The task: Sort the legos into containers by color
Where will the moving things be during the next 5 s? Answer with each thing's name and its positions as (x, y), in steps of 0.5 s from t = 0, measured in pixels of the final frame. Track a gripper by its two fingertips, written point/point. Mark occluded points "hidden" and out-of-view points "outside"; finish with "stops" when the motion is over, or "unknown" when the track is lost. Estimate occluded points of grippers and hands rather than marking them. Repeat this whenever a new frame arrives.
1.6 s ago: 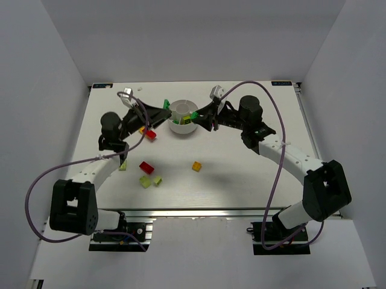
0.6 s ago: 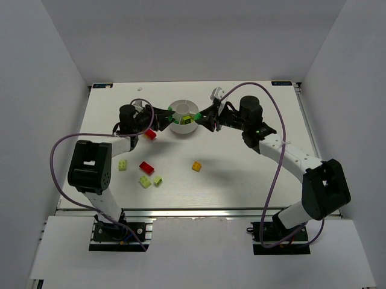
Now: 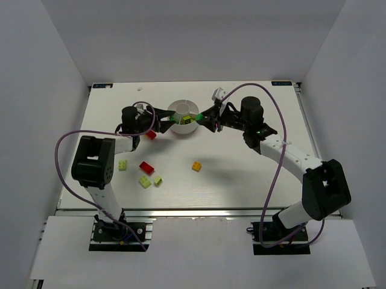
dark green brick: (200, 117) (198, 114) (188, 108) hidden hidden hidden hidden hidden (171, 113) stops
robot's left gripper: (175, 121)/(175, 112) (176, 120)/(176, 113) (150, 117)/(154, 111) (136, 150)/(142, 141) (132, 155)/(138, 146) (132, 157)/(137, 148) (131, 157)/(137, 148) (134, 153)/(134, 153) (126, 171)/(135, 158) stops
robot's right gripper: (197, 120)/(200, 114) (197, 120)/(201, 114) (182, 109)/(186, 105) (166, 122)/(170, 117) (172, 121)/(177, 116) (171, 118)/(175, 113) (167, 119)/(175, 110) (169, 134)/(174, 118) (193, 174)/(192, 158) (204, 177)/(205, 161) (195, 167)/(199, 154)

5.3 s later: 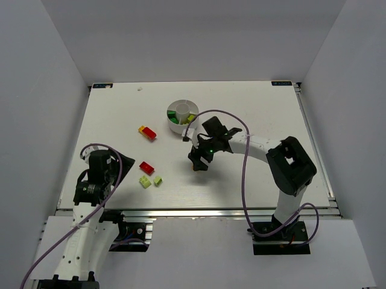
small square orange brick: (197, 166) hidden hidden hidden (188, 119) hidden hidden hidden hidden hidden hidden
robot's left gripper: (124, 173)/(133, 160) (124, 172)/(133, 159) (124, 172)/(133, 159) (124, 172)/(132, 159) (124, 173)/(133, 160) (124, 174)/(133, 161) (125, 173)/(134, 160) (126, 172)/(132, 162) (130, 167)/(130, 167) (126, 171)/(132, 163) (126, 174)/(131, 165)
robot's right gripper: (193, 170)/(197, 156) (193, 171)/(196, 160) (194, 167)/(196, 162) (192, 162)/(194, 156) (181, 100)/(186, 95) (178, 103)/(182, 100) (178, 106)/(184, 101) (175, 114)/(184, 102) (170, 134)/(171, 132) (159, 151)/(164, 135) (151, 140)/(161, 126)

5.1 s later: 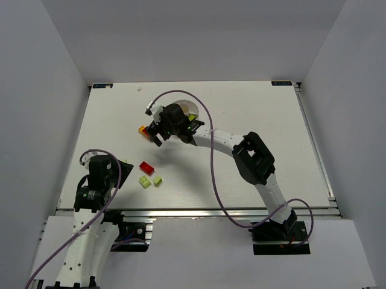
long orange brick: (145, 132) (145, 132) (145, 132) (144, 134) (148, 138) (161, 142) (166, 143) (165, 145) (162, 149) (159, 139) (161, 124)
red brick: (150, 133) (150, 133) (150, 133) hidden (155, 137) (171, 141) (175, 141) (174, 143) (171, 145) (180, 136) (195, 124)
robot's left gripper: (126, 174)/(131, 165) (126, 174)/(131, 165) (126, 174)/(131, 165) (126, 170)/(132, 161) (128, 168)/(135, 156) (142, 141)/(148, 132) (152, 144)/(155, 135) (154, 147)/(156, 138) (156, 147)/(157, 143) (154, 144)/(156, 141) (162, 107)/(165, 104)
robot's right gripper: (150, 139)/(160, 126) (147, 141)/(156, 129) (145, 135)/(150, 127) (147, 135)/(151, 131) (156, 144)/(159, 139) (172, 140)/(173, 135) (174, 144)/(175, 139) (173, 148)/(173, 142) (170, 150)/(170, 143) (176, 141)/(177, 134) (204, 125)/(207, 119)

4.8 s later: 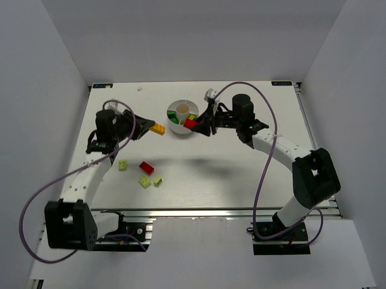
long orange brick: (156, 128) (168, 116) (179, 106) (181, 107) stops
red brick: (191, 125) (201, 124) (209, 124) (209, 125) (207, 128) (198, 137) (194, 137) (192, 134) (182, 121) (168, 101) (168, 103)
robot's left gripper: (152, 125)/(154, 122) (173, 103)/(176, 100) (174, 100)/(177, 98) (174, 104)/(182, 98) (173, 109)/(179, 105) (184, 138)/(190, 132) (188, 140)/(193, 134) (190, 138)/(192, 135) (175, 119)/(178, 117) (162, 103)/(167, 102) (165, 103)/(169, 102)
robot's right gripper: (190, 128)/(192, 123) (208, 125)/(211, 120) (208, 127)/(211, 122) (209, 127)/(212, 122) (207, 131)/(209, 125) (197, 141)/(198, 134) (192, 141)/(193, 135) (190, 139)/(192, 132) (193, 142)/(199, 126) (201, 139)/(201, 139) (201, 140)/(201, 140)

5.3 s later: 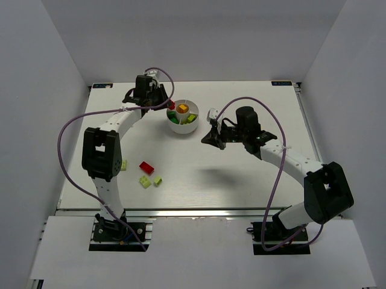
red brick: (170, 104) (172, 104) (178, 104) stops
red brick: (147, 168) (147, 168) (147, 168) (147, 168) (147, 168) (147, 168) (147, 168) (147, 166) (149, 122) (162, 104) (171, 93)
robot's left gripper: (167, 104)/(171, 104) (168, 102)/(174, 100) (167, 102)/(171, 101) (129, 138)/(144, 128) (133, 171)/(145, 157) (136, 167)/(147, 155) (139, 170)/(147, 160) (141, 167)/(146, 162) (143, 116)/(148, 111) (161, 92)/(167, 89) (162, 85)/(169, 82)
robot's right gripper: (201, 140)/(201, 140) (201, 142)/(201, 142) (200, 149)/(202, 137) (192, 157)/(193, 143) (193, 155)/(194, 149) (194, 157)/(195, 150) (194, 157)/(196, 149) (195, 157)/(196, 149) (196, 156)/(197, 148) (197, 154)/(199, 146) (199, 154)/(200, 146)

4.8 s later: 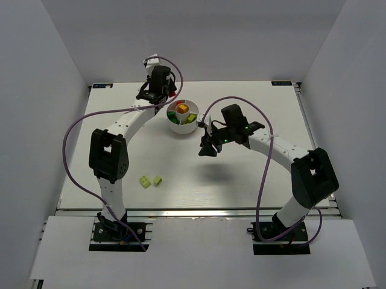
red brick: (171, 92) (172, 98) (173, 101) hidden hidden hidden hidden hidden (173, 102) stops
robot's left gripper: (163, 86)/(170, 83) (164, 94)/(170, 92) (165, 94)/(172, 91) (167, 95)/(173, 93) (167, 96)/(173, 93) (166, 97)/(173, 95) (165, 99)/(175, 95) (164, 102)/(174, 98) (163, 94)/(174, 89) (151, 89)/(151, 89) (159, 98)/(160, 97)

